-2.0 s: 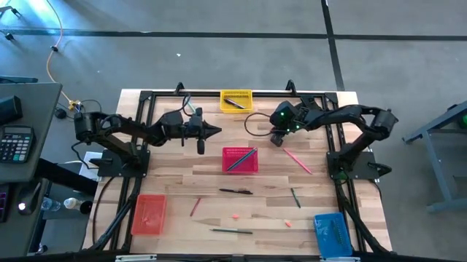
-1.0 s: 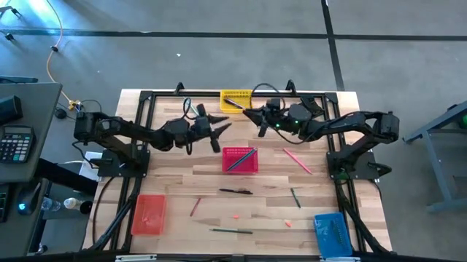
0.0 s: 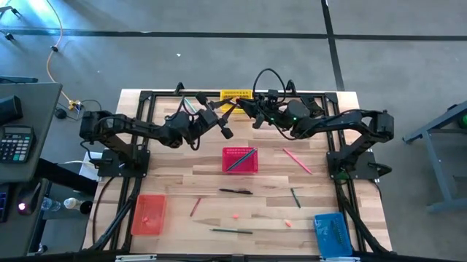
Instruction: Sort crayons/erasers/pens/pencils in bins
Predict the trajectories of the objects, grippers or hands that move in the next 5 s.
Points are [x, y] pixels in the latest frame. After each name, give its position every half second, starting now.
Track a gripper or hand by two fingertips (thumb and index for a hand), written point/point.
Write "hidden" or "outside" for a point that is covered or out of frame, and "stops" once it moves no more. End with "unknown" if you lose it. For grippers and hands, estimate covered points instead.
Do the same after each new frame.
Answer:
pink eraser cap: [235, 100] [236, 100] [235, 102] [235, 102] [236, 102] [236, 103] [237, 104] [236, 110] [229, 114] [221, 118] [203, 142]
robot's left gripper: [233, 98]/[237, 102] [234, 98]/[238, 103] [236, 102]/[238, 104] [235, 103]/[239, 108] [235, 101]/[238, 105] [236, 103]/[237, 105] [237, 104]/[237, 104] [235, 111]/[235, 111] [229, 115]/[229, 115] [222, 121]/[222, 121] [203, 143]/[203, 143]
robot's right gripper: [237, 100]/[237, 100] [237, 101]/[237, 100] [236, 102]/[237, 101] [237, 100]/[237, 100] [237, 102]/[237, 101] [237, 103]/[237, 103] [236, 107]/[236, 102] [236, 101]/[239, 94] [236, 100]/[241, 92] [247, 106]/[248, 103] [256, 104]/[256, 104]

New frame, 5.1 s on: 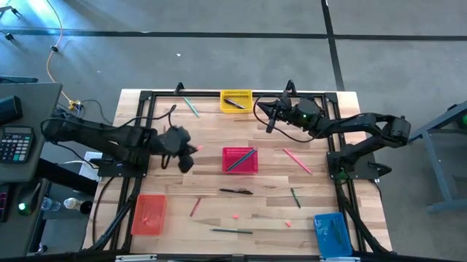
pink eraser cap: [198, 148] hidden hidden hidden hidden [156, 206] stops
robot's left gripper: [196, 151]/[196, 151] [158, 200]/[158, 200] [147, 210]/[147, 210] [147, 210]/[148, 212] [152, 211]/[154, 215] [193, 175]/[193, 175] [194, 142]/[194, 142] [171, 135]/[175, 136] [159, 134]/[166, 136] [163, 137]/[168, 138] [165, 141]/[168, 141]

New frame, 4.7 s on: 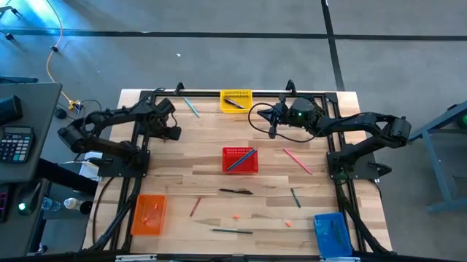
red crayon: [164, 134] [165, 134] [181, 131] [196, 127] [206, 120] [210, 119] [214, 123] [223, 126] [233, 125] [235, 123] [235, 121]
robot's left gripper: [163, 139]/[167, 140] [168, 141]/[169, 142] [175, 143]/[175, 143] [195, 133]/[195, 133] [207, 125]/[207, 125] [212, 124]/[212, 124] [214, 127]/[214, 127] [224, 128]/[224, 128] [236, 130]/[236, 130] [236, 127]/[236, 127] [235, 124]/[235, 124]
robot's right gripper: [257, 113]/[257, 113] [257, 113]/[257, 113] [257, 113]/[257, 113] [257, 114]/[257, 114] [254, 116]/[254, 116] [244, 118]/[244, 117] [233, 122]/[233, 115] [229, 127]/[229, 118] [228, 125]/[229, 117] [229, 123]/[230, 117] [230, 121]/[230, 115]

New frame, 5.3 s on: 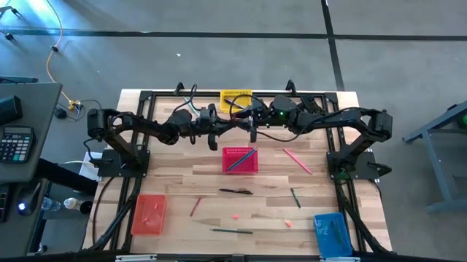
robot's left gripper: [235, 124]/[235, 124] [235, 124]/[235, 125] [232, 126]/[232, 132] [227, 121]/[228, 126] [223, 112]/[224, 115] stops
robot's right gripper: [230, 120]/[230, 116] [230, 119]/[230, 118] [239, 114]/[239, 114] [256, 148]/[256, 148] [276, 190]/[276, 190] [313, 226]/[313, 226] [328, 230]/[328, 230] [328, 234]/[329, 233] [329, 237]/[332, 235] [331, 233]/[336, 231] [300, 189]/[300, 189]

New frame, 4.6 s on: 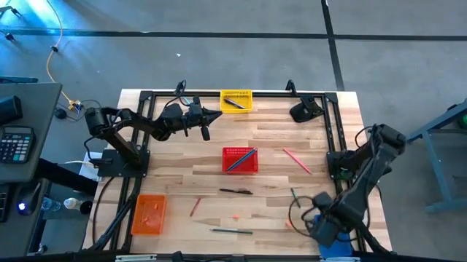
black pen: [236, 191] [236, 191] [236, 191] [236, 191] [236, 191] [236, 191] [236, 191] [236, 191] [236, 189] [237, 188] [242, 170]
robot's right gripper: [328, 223]/[330, 222] [291, 188]/[291, 188] [261, 184]/[261, 184] [252, 191]/[253, 190] [248, 189]/[250, 181] [249, 193]/[250, 185] [246, 192]/[248, 185] [244, 194]/[246, 186] [246, 194]/[247, 189] [250, 194]/[250, 192] [254, 184]/[255, 182]

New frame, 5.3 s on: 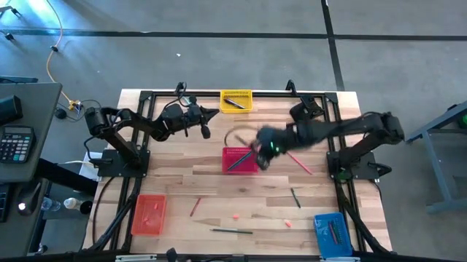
black pen: [249, 146] [253, 116] [251, 111] [250, 104] [243, 100] [241, 101] [238, 102] stops
hand on the right: outside outside outside outside [269, 260]/[273, 252] [267, 258]/[271, 249] [265, 257]/[269, 246] [264, 255]/[267, 244] outside outside outside
robot's right gripper: [258, 154]/[259, 153] [264, 126]/[264, 125] [261, 118]/[261, 117] [261, 108]/[262, 107] [250, 105]/[251, 104] [248, 105]/[248, 104] [247, 106]/[249, 103] [243, 97]/[244, 95] [241, 105]/[241, 105] [274, 134]/[274, 134] [299, 165]/[302, 162]

